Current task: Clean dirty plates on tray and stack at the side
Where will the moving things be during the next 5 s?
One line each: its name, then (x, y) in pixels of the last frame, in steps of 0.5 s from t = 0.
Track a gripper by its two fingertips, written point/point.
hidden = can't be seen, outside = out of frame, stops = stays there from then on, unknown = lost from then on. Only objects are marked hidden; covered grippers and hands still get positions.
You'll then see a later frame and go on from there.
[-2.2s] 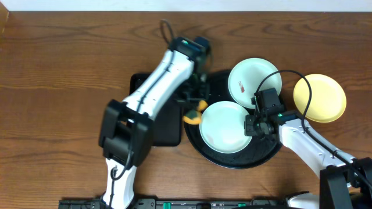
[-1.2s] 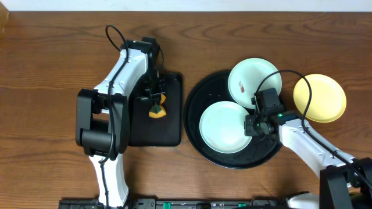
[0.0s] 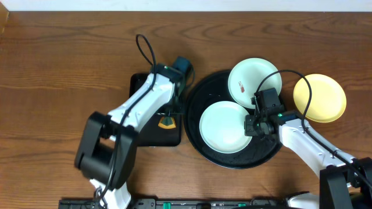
yellow and green sponge: (168, 118) (170, 120) (172, 122) (174, 124) (176, 126) (174, 123) (170, 114) stops
clean pale green plate: (226, 127) (226, 127) (226, 127) (226, 127) (226, 127) (225, 127) (225, 127) (225, 127) (225, 127) (227, 121) (231, 112)
robot's left gripper: (165, 113)/(167, 113) (164, 120)/(165, 120) (169, 124)/(170, 124) (173, 120)/(174, 120) (176, 122)/(177, 122) (172, 112)/(174, 112) (161, 106)/(169, 106) (148, 105)/(169, 106) stops
robot's right gripper: (252, 127)/(252, 127) (252, 127)/(252, 127) (252, 127)/(252, 127) (252, 127)/(252, 127) (252, 126)/(252, 126) (251, 126)/(251, 126) (251, 126)/(251, 126) (250, 125)/(253, 125) (250, 125)/(253, 125) (252, 124)/(252, 124) (262, 102)/(262, 102)

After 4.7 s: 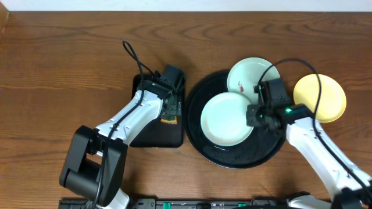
clean pale green plate: (227, 119) (234, 107) (229, 101) (225, 94) (221, 88) (258, 91) (295, 93) (324, 96) (320, 97) stops
robot's right gripper: (254, 114)/(254, 114) (260, 100)/(260, 100) (249, 89)/(249, 89) (244, 94)/(244, 94) (240, 93)/(240, 93) (284, 88)/(284, 88) (365, 102)/(365, 102) (340, 99)/(351, 111) (327, 53)/(345, 57) (277, 53)/(290, 48) (273, 65)/(284, 61)

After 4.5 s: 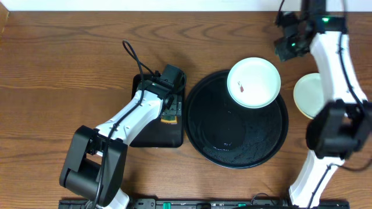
pale green plate with red stain: (254, 82) (254, 83) (253, 83) (251, 89) (249, 98) (244, 105) (237, 107) stops
robot's left gripper: (146, 105)/(171, 106) (146, 105)/(171, 106) (146, 105)/(171, 106) (146, 105)/(171, 106) (146, 105)/(171, 106) (146, 105)/(171, 106) (146, 105)/(171, 106) (148, 100)/(173, 101) (158, 103)/(176, 104) (168, 105)/(172, 105) (148, 105)/(164, 105)
robot's right gripper: (276, 56)/(289, 51) (273, 66)/(284, 62) (271, 73)/(279, 70) (274, 75)/(274, 75) (276, 90)/(276, 90) (265, 106)/(265, 106) (259, 105)/(265, 105) (260, 106)/(266, 107) (264, 100)/(277, 100) (259, 104)/(282, 105) (251, 103)/(278, 105)

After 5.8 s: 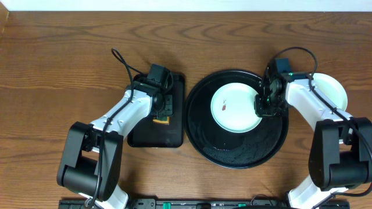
robot's right gripper: (259, 114)/(264, 115) (262, 111)/(266, 112) (264, 109)/(264, 109) stops

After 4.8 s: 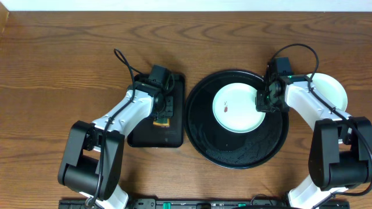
yellow and green sponge: (162, 116) (162, 116) (163, 116) (163, 116) (160, 116) (154, 110) (154, 107) stops
robot's left gripper: (156, 111)/(167, 111) (156, 111)/(167, 111) (161, 111)/(163, 111) (157, 112)/(167, 112) (158, 116)/(159, 116) (150, 105)/(151, 105) (150, 99)/(151, 99) (153, 87)/(154, 87) (142, 79)/(143, 79) stops

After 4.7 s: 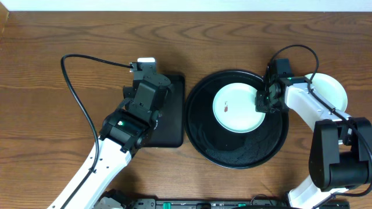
yellow and green sponge: (152, 105) (152, 105) (152, 105) (150, 103) (149, 101) (148, 92) (159, 95) (195, 93) (221, 99) (226, 103) (225, 105)
robot's left gripper: (142, 79)/(143, 79) (142, 79)/(143, 79) (142, 79)/(143, 79) (142, 79)/(143, 79) (145, 92)/(146, 92) (145, 83)/(146, 83) (150, 92)/(151, 92) (203, 86)/(204, 86) (220, 95)/(221, 95) (224, 98)/(225, 99) (225, 98)/(226, 99)

